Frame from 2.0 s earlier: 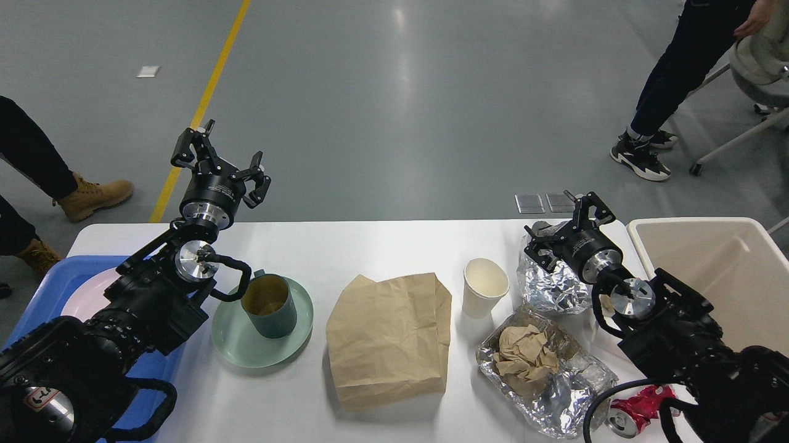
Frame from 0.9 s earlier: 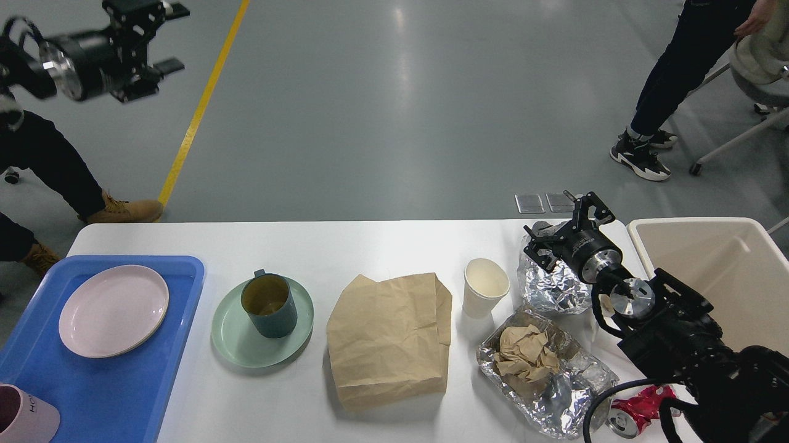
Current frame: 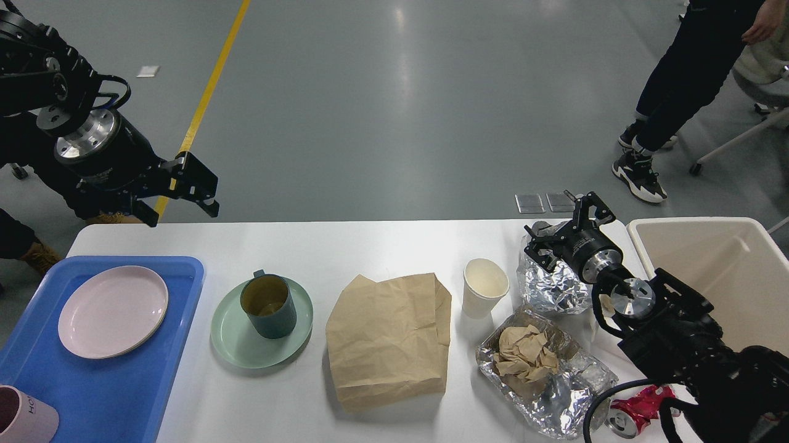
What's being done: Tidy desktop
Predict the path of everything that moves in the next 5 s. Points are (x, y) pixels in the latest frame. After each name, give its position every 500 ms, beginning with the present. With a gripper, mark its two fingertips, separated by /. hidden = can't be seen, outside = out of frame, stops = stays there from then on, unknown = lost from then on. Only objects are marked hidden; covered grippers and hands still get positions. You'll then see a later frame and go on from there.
robot's left gripper: (213, 215)/(157, 223) (195, 212)/(132, 218) (194, 83)/(117, 78) (211, 71)/(130, 60) (169, 204)/(103, 205) (168, 286)/(108, 299) (166, 260)/(109, 264) (218, 274)/(164, 280) (223, 291)/(169, 293) (255, 293)/(205, 285) (267, 306)/(219, 301)

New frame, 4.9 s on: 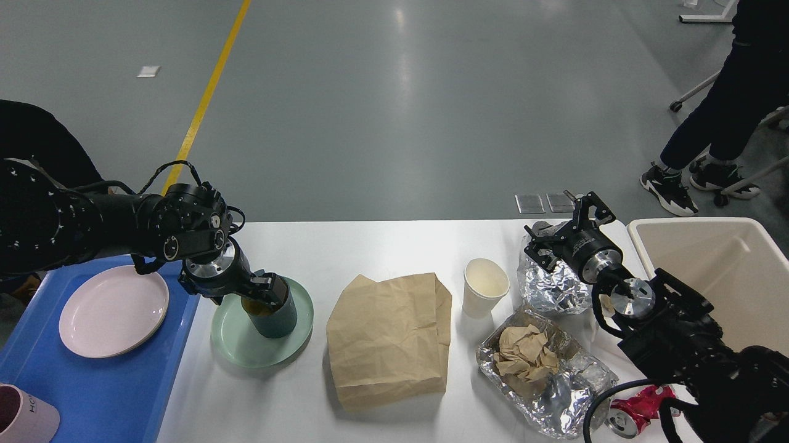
dark teal mug: (269, 305) (269, 305) (269, 305) (269, 305) (260, 309) (248, 314) (257, 283) (248, 220) (215, 211) (164, 269) (112, 327)
robot's left gripper: (269, 304)/(221, 299) (259, 301)/(211, 297) (250, 303)/(202, 301) (259, 306)/(214, 307) (227, 312)/(225, 312) (224, 317)/(224, 317) (240, 301)/(240, 301) (223, 200)/(223, 200) (188, 190)/(188, 190) (128, 239)/(128, 239) (75, 343)/(75, 343)

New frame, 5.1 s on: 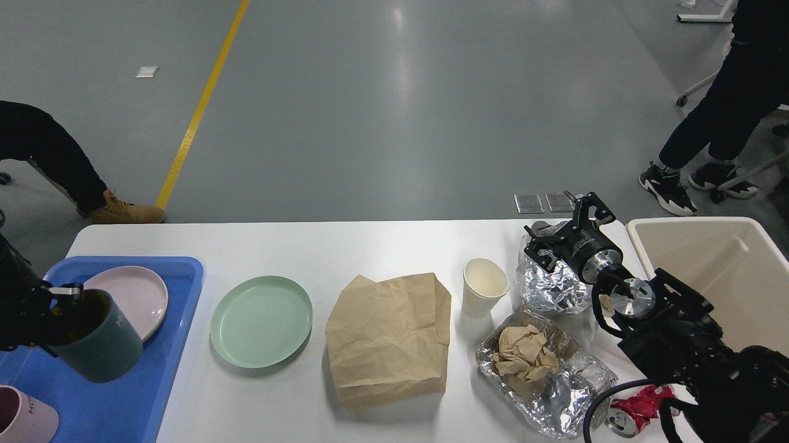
dark teal mug: (95, 336) (94, 363) (100, 388) (105, 401) stops
robot's left gripper: (54, 352)/(54, 352) (55, 370)/(55, 370) (68, 402)/(68, 402) (78, 403)/(72, 403) (97, 397)/(44, 405) (94, 310)/(25, 320) (198, 131)/(128, 127) (200, 106)/(124, 104) (203, 185)/(128, 184) (218, 251)/(163, 252) (218, 273)/(170, 287)

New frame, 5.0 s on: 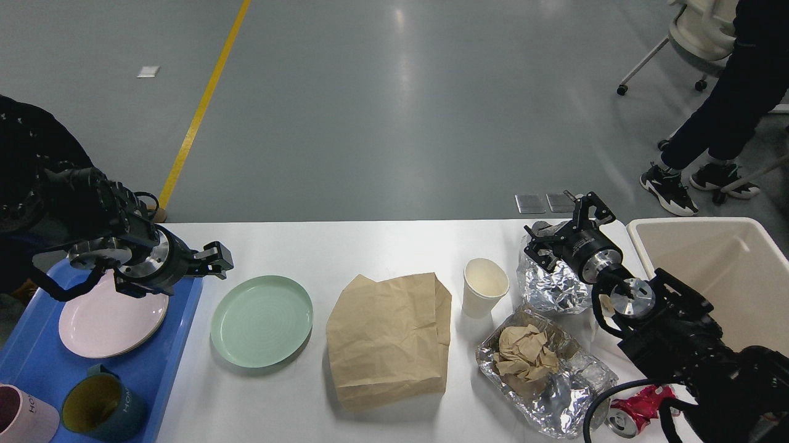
green plate: (261, 322) (261, 322) (261, 322) (261, 322) (261, 322) (261, 322) (260, 324) (260, 335) (267, 339) (262, 283) (223, 199)
robot's left gripper: (219, 274)/(171, 290) (229, 306)/(181, 324) (237, 323)/(191, 341) (238, 327)/(194, 347) (241, 328)/(199, 347) (240, 329)/(203, 347) (231, 340)/(204, 352) (215, 363)/(211, 365) (221, 364)/(221, 364) (209, 301)/(209, 301) (161, 208)/(161, 208)

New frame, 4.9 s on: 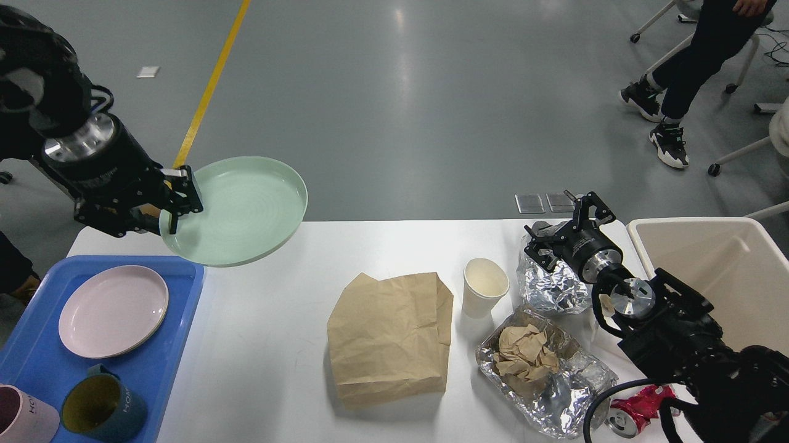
green plate: (234, 212) (174, 146) (134, 207) (99, 269) (89, 276) (96, 289) (108, 297) stops
robot's left gripper: (170, 229)/(170, 229) (108, 177)/(108, 177) (52, 265)/(52, 265) (53, 310)/(53, 310) (36, 310)/(36, 310) (45, 319)/(44, 320) (67, 308)/(38, 325) (53, 276)/(1, 309) outside outside (24, 35)/(56, 97)

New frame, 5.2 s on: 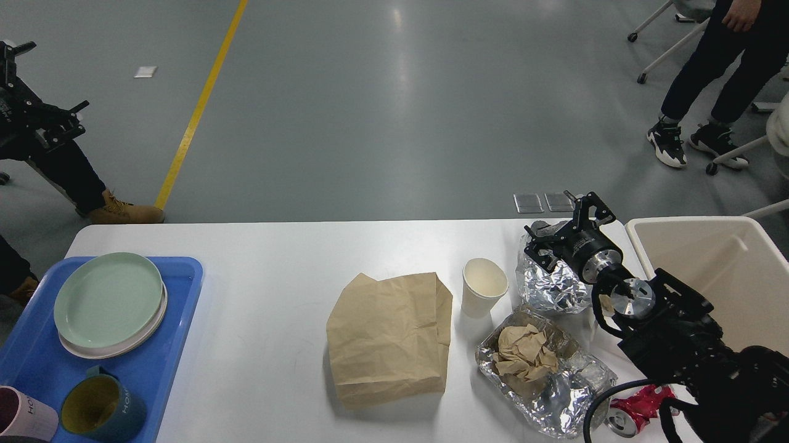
robot's left gripper: (38, 50)/(83, 103) (88, 101)/(135, 140) (163, 105)/(211, 135) (252, 149)/(294, 176) (247, 170)/(289, 193) (227, 167)/(274, 183) (214, 170)/(263, 183) stops

